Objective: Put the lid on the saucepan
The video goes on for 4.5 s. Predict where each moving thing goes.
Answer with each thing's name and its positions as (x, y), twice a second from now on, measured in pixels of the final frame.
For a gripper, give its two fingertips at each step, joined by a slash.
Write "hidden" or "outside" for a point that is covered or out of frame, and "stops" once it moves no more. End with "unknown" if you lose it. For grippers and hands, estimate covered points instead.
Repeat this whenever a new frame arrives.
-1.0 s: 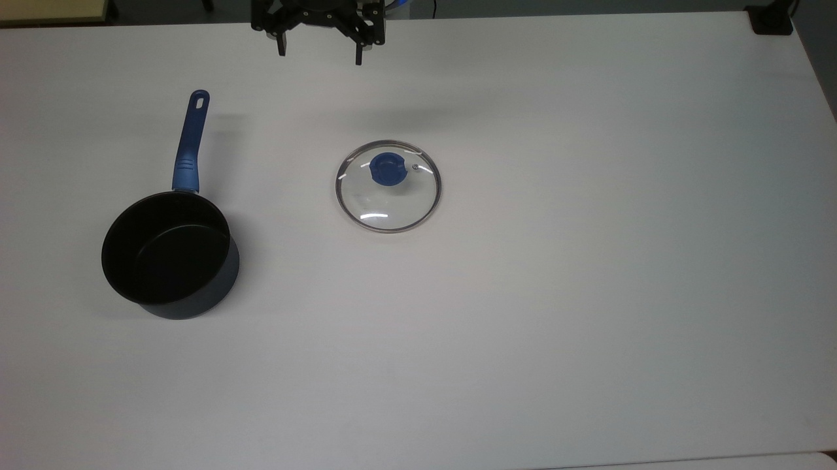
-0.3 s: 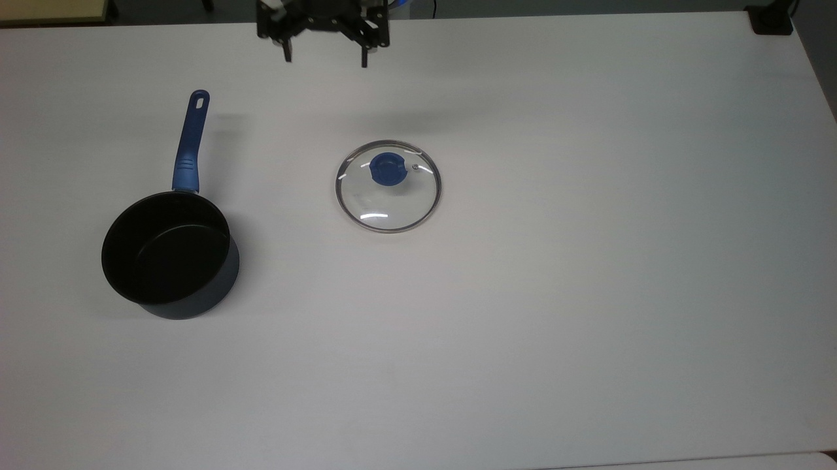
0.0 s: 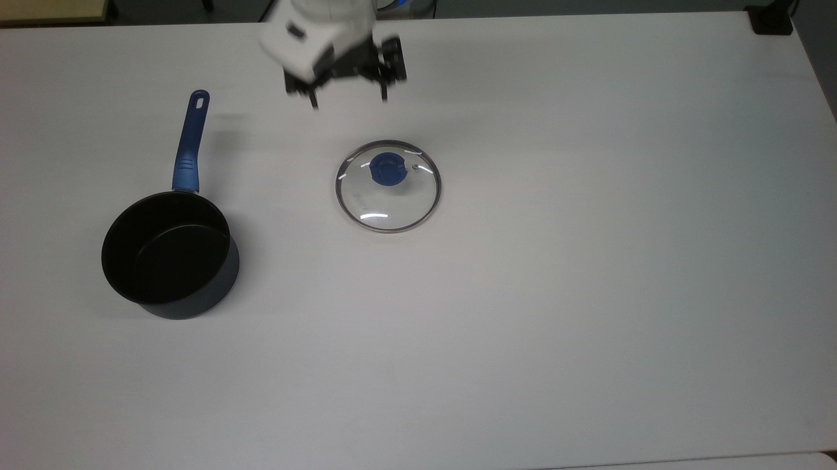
glass lid with blue knob: (388, 185) (388, 185) (388, 185) (390, 190) (343, 186) (235, 192) (165, 220) (152, 236) (157, 244) (157, 248)
gripper: (316, 98)/(380, 91) (351, 154)/(407, 143) (369, 171)/(416, 160) (375, 176)/(409, 168) (332, 167)/(370, 161) (206, 166)/(249, 166) (143, 195)/(188, 198) (131, 210)/(176, 214) (134, 213)/(178, 216) (125, 219)/(179, 223)

